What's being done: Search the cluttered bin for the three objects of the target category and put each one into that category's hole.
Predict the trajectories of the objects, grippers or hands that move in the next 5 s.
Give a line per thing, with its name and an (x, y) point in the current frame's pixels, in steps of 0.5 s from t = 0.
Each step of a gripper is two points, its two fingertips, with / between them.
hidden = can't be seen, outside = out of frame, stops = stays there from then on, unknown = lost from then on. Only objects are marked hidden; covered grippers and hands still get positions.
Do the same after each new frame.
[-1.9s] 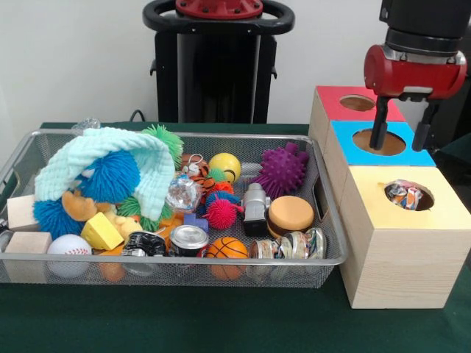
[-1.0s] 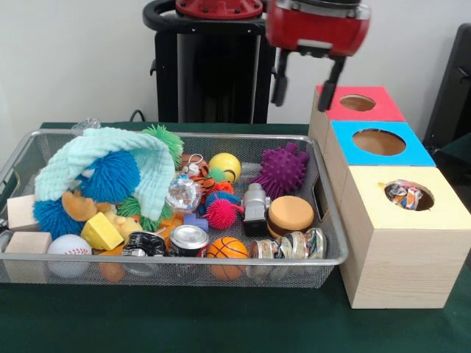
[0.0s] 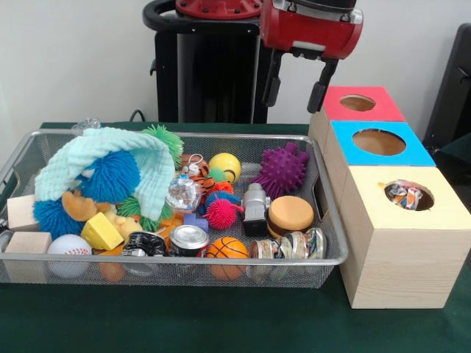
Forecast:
gripper: (303, 109)/(270, 104) (289, 107)/(289, 107) (304, 107)/(304, 107) (374, 125)/(374, 125) (412, 153)/(412, 153) (398, 186)/(398, 186) (390, 197)/(390, 197) (419, 197)/(419, 197) (421, 196)/(421, 196) (412, 200)/(412, 200) (404, 216)/(404, 216)

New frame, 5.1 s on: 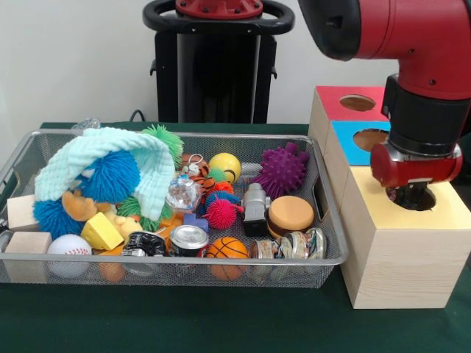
gripper: (400, 223)/(400, 223) (387, 236)/(387, 236) (394, 215)/(394, 215) (398, 180)/(398, 180) (400, 167)/(400, 167) (389, 179)/(389, 179) (387, 183)/(387, 183) (389, 181)/(389, 181) stops

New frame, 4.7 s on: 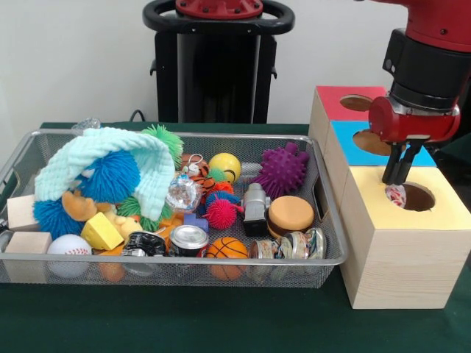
gripper: (390, 183)/(390, 183) (391, 185)/(391, 185) (392, 186)/(392, 186) (392, 186)/(392, 186) (393, 187)/(393, 187) (390, 228)/(390, 228) (388, 242)/(388, 242) (396, 188)/(396, 188) (405, 162)/(405, 162) (390, 146)/(390, 146) (333, 121)/(333, 121)

